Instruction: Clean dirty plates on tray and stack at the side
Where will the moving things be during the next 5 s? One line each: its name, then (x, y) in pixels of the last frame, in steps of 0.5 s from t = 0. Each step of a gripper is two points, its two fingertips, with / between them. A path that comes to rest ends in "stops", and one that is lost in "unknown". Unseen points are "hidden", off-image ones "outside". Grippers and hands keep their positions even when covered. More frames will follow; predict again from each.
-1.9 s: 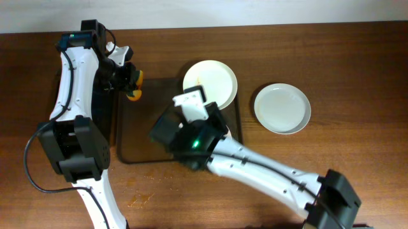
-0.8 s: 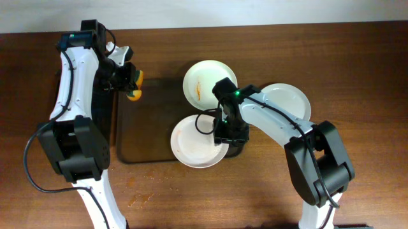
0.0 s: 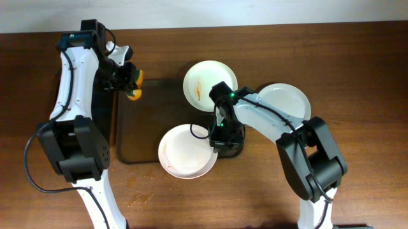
pale pink plate: (187, 151) (232, 109) (299, 95) (287, 104) (283, 106) stops
cream white plate: (210, 86) (210, 86) (210, 86) (210, 86) (210, 86) (210, 86) (204, 100) (200, 106) (197, 110) (192, 113) (181, 112)
yellow and green sponge: (135, 86) (135, 86) (135, 85) (135, 84) (136, 83) (138, 82) (138, 82) (138, 81) (138, 81) (142, 82) (160, 93)
robot's left gripper: (137, 87)/(137, 87) (137, 87)/(137, 87) (136, 86)/(136, 86) (136, 86)/(136, 86) (137, 85)/(137, 85) (140, 84)/(140, 84) (140, 84)/(140, 84) (140, 84)/(140, 84) (140, 83)/(140, 83) (140, 82)/(140, 82) (163, 93)/(163, 93)
robot's right gripper: (215, 149)/(215, 149) (277, 104)/(277, 104) (326, 110)/(326, 111) (303, 113)/(310, 117) (262, 87)/(274, 93) (223, 99)/(234, 104) (213, 117)/(223, 120) (198, 129)/(212, 131) (213, 100)/(230, 98) (211, 106)/(214, 106) (204, 111)/(204, 111)

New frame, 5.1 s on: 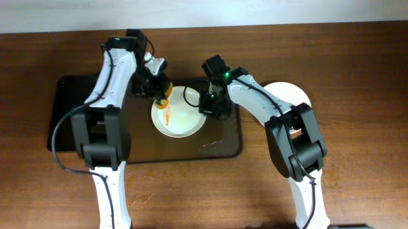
cream white plate: (179, 112) (180, 115) (179, 108) (179, 103) (178, 105) (177, 107) (176, 109) (175, 113) stops
yellow and green sponge: (164, 95) (167, 115) (166, 109) (166, 104) (169, 102) (173, 99) (176, 99) (177, 112) (181, 119) (173, 110) (157, 94)
robot's left gripper: (165, 97)/(165, 97) (168, 120)/(168, 120) (181, 125)/(181, 125) (163, 103)/(163, 103) (179, 116)/(179, 116) (189, 113)/(189, 113) (165, 102)/(165, 102) (168, 120)/(168, 120) (187, 122)/(187, 122) (174, 116)/(174, 116) (152, 107)/(152, 107)

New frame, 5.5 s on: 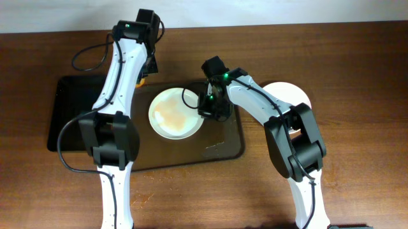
cream white plate: (177, 113) (183, 113) (189, 112) (201, 93) (205, 84) (211, 88) (228, 102) (279, 102) (282, 107) stops
yellow and green sponge: (142, 78) (144, 84) (146, 90) (145, 90) (147, 91) (147, 91) (147, 91) (147, 90) (135, 89) (98, 106) (85, 122)
robot's left gripper: (136, 76)/(136, 76) (140, 84)/(140, 84) (146, 88)/(146, 88) (146, 87)/(146, 87) (147, 88)/(147, 88) (147, 87)/(147, 87) (147, 87)/(147, 87) (147, 87)/(147, 87) (135, 84)/(135, 84) (73, 95)/(73, 95) (76, 125)/(76, 125)
robot's right gripper: (201, 113)/(203, 114) (199, 109)/(200, 109) (216, 107)/(216, 107) (226, 94)/(226, 94) (226, 87)/(226, 87) (230, 91)/(230, 91) (256, 96)/(256, 96) (316, 106)/(316, 106) (290, 115)/(306, 125) (276, 87)/(300, 98) (276, 87)/(300, 98)

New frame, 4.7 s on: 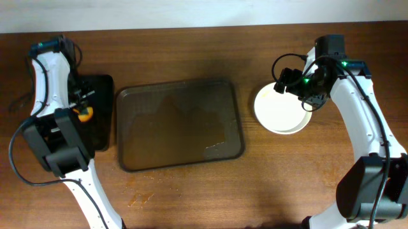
yellow and green sponge: (83, 112) (86, 122) stops
robot's left gripper: (82, 111)/(82, 111) (66, 132)/(88, 117) (47, 102)/(77, 79) (55, 94)/(87, 71) (55, 94)/(87, 71) (55, 94)/(88, 71) (55, 94)/(88, 71) (55, 94)/(88, 71) (55, 94)/(88, 71) (53, 92)/(85, 69) (74, 72)/(114, 64)
robot's right gripper: (276, 87)/(300, 98) (276, 87)/(301, 98) (277, 90)/(301, 100) (310, 106)/(346, 111) (319, 114)/(359, 117) (302, 135)/(342, 129) (289, 139)/(325, 133) (285, 142)/(318, 137) stops

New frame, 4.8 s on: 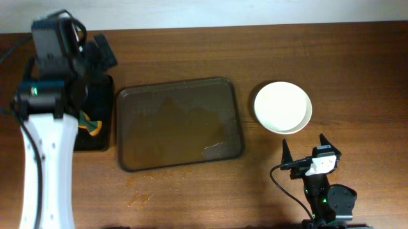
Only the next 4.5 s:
robot's left gripper: (67, 62)/(106, 48) (90, 104)/(128, 103) (99, 140)/(134, 139) (100, 147)/(136, 147) stops

